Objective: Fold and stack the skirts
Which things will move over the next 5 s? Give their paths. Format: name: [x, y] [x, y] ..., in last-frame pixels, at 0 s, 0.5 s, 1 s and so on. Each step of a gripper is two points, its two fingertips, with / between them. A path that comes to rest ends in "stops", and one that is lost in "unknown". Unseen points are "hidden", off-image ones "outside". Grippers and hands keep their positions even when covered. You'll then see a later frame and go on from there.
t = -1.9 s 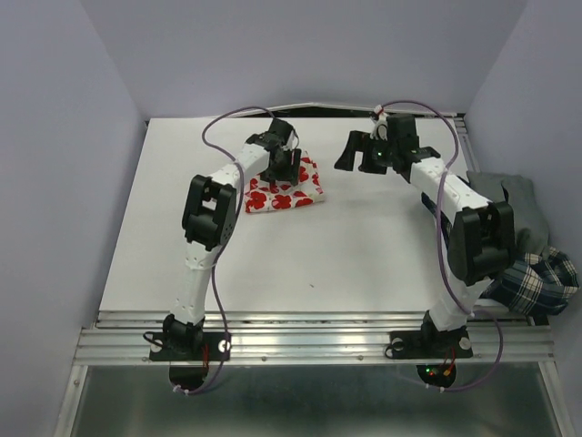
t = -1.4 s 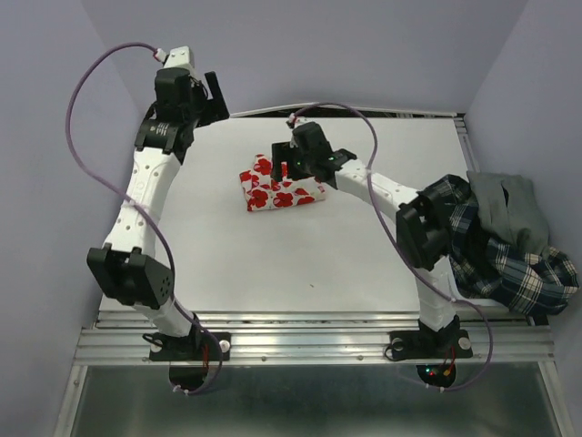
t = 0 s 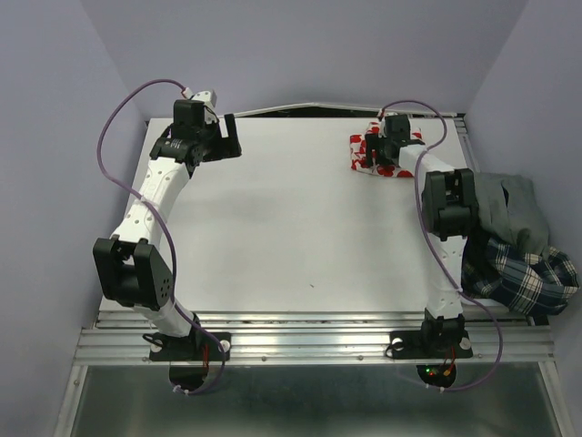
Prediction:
grey pleated skirt: [509, 209] [509, 209] [509, 209] [510, 199] [511, 189] [530, 156] [404, 155] [307, 177] [296, 230] stops
robot's left gripper: [211, 152]/[240, 149] [212, 151]/[241, 148] [204, 137]/[235, 141] [209, 156]/[238, 165] [209, 158]/[238, 168] [210, 158]/[239, 168] [187, 142]/[216, 146] [163, 155]/[189, 156] [196, 202]/[218, 216] [211, 216]/[226, 224] [201, 209]/[220, 217]
robot's right gripper: [372, 163]/[393, 161] [371, 158]/[397, 153] [419, 117]/[456, 110] [500, 216]/[539, 216] [530, 207]/[530, 207] outside [447, 71]/[448, 71] [294, 162]/[294, 160] [333, 222]/[340, 200] [303, 257]/[309, 234] [295, 275]/[292, 248]

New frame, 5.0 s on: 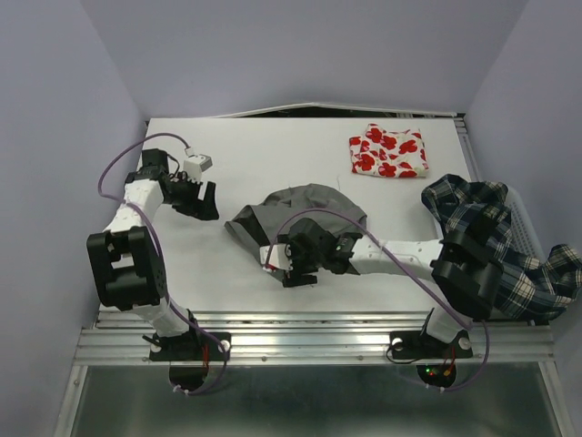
grey pleated skirt: [296, 230] [293, 226] [291, 222] [297, 224] [300, 225] [300, 223] [294, 220] [290, 236] [300, 265] [307, 272] [310, 273]
robot's left gripper: [200, 209]/[218, 216] [192, 206]/[210, 212] [190, 205]/[205, 219] [223, 206]/[231, 224] [213, 199]/[226, 217] [200, 192]/[216, 207] [200, 196]/[216, 212] [204, 192]/[218, 213] [226, 208]/[234, 232] [253, 211]/[259, 230] [282, 219]/[279, 236]
robot's right gripper: [295, 276]/[292, 249] [292, 271]/[292, 270] [291, 197]/[291, 197] [293, 204]/[294, 195] [278, 188]/[287, 164] [274, 265]/[280, 243] [274, 225]/[274, 225] [318, 138]/[318, 138] [337, 217]/[337, 217] [350, 208]/[350, 208] [353, 208]/[353, 208]

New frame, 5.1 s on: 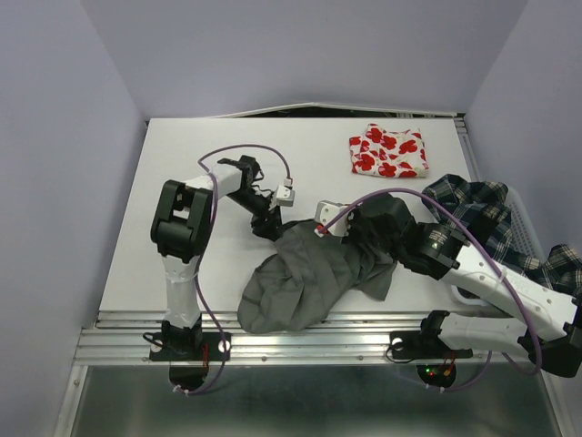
grey pleated skirt: [311, 274] [311, 271] [278, 183] [264, 134] [255, 95] [245, 110] [236, 208] [235, 208] [234, 208] [234, 208] [239, 204]
robot's left gripper: [282, 226]/[279, 240] [270, 224]/[270, 224] [210, 134]/[210, 134] [191, 137]/[191, 137] [189, 72]/[189, 72] [168, 88]/[168, 88] [183, 220]/[192, 233] [184, 199]/[201, 210] [175, 195]/[190, 196] [199, 190]/[201, 191] [220, 192]/[222, 192]
robot's right gripper: [353, 208]/[353, 208] [358, 204]/[358, 204] [349, 127]/[349, 127] [333, 124]/[333, 124] [313, 57]/[313, 57] [313, 97]/[321, 87] [324, 214]/[326, 186] [291, 173]/[306, 162] [292, 179]/[304, 172] [293, 170]/[307, 160] [283, 212]/[292, 203]

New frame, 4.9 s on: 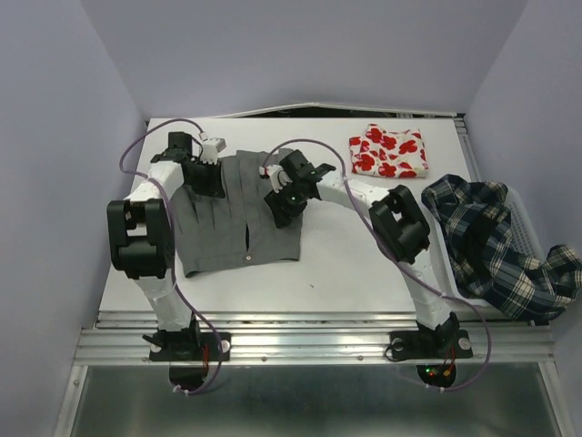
grey pleated skirt: [236, 208] [253, 188] [255, 183] [257, 178] [257, 176] stops
robot's left gripper: [224, 195]/[225, 195] [187, 206]/[191, 206] [232, 225]/[236, 226] [168, 189]/[181, 190] [165, 200]/[178, 202] [179, 186]/[189, 188] [166, 194]/[181, 198] [153, 175]/[164, 179] [169, 147]/[178, 157] [214, 201]/[217, 213] [211, 187]/[213, 190]
robot's right gripper: [278, 223]/[287, 214] [296, 164]/[308, 151] [267, 182]/[276, 166] [251, 257]/[259, 238] [254, 235]/[256, 231] [255, 236]/[255, 236] [259, 235]/[259, 235] [269, 201]/[269, 201] [284, 191]/[284, 191] stops

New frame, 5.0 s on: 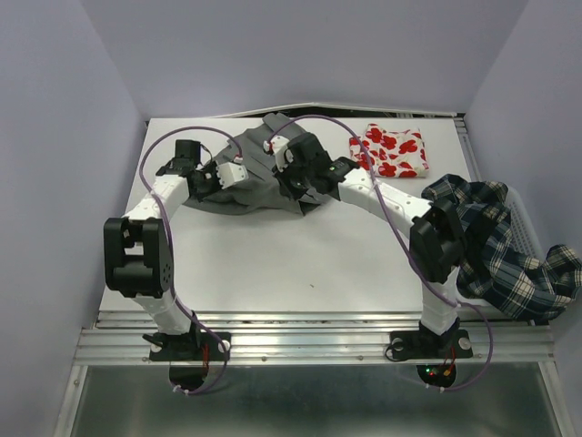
grey pleated skirt: [257, 173] [259, 175] [255, 205] [252, 228] [254, 227] [256, 222] [256, 224] [256, 224] [256, 224] [251, 215] [248, 211]
robot's left gripper: [211, 187]/[212, 190] [166, 192]/[166, 192] [163, 154]/[168, 159] [173, 212]/[182, 213] [180, 218]/[182, 218] [191, 151]/[200, 154] [215, 174]/[227, 191] [232, 251]/[237, 267] [226, 245]/[234, 260] [210, 239]/[218, 249] [203, 237]/[211, 243]
robot's right gripper: [280, 192]/[280, 192] [287, 193]/[287, 193] [276, 237]/[276, 237] [271, 197]/[280, 185] [295, 206]/[303, 198] [285, 248]/[294, 239] [320, 213]/[333, 203] [335, 272]/[345, 260] [327, 274]/[332, 261] [304, 219]/[304, 219] [283, 210]/[283, 210]

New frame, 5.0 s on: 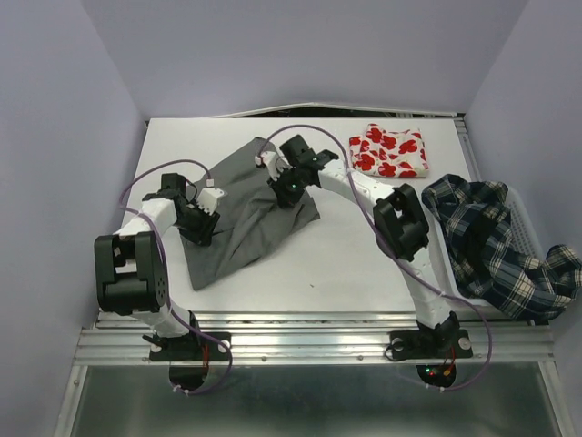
grey pleated skirt: [247, 211] [253, 210] [255, 217] [260, 210] [271, 220] [283, 243] [282, 243] [281, 242] [280, 228] [273, 211] [268, 216]
robot's left gripper: [203, 237]/[211, 243] [203, 237]/[211, 242] [202, 205]/[211, 211] [218, 206]/[224, 210] [222, 209]/[229, 214] [206, 162]/[227, 178] [226, 168]/[237, 180] [228, 185]/[234, 192] [231, 181]/[231, 181] [217, 153]/[217, 153] [213, 229]/[213, 229]
robot's right gripper: [280, 206]/[280, 206] [317, 222]/[317, 222] [308, 226]/[317, 208] [299, 236]/[307, 224] [317, 255]/[322, 245] [296, 234]/[302, 214] [324, 170]/[334, 149] [319, 175]/[322, 161] [319, 156]/[319, 156] [324, 130]/[324, 130] [320, 243]/[320, 243]

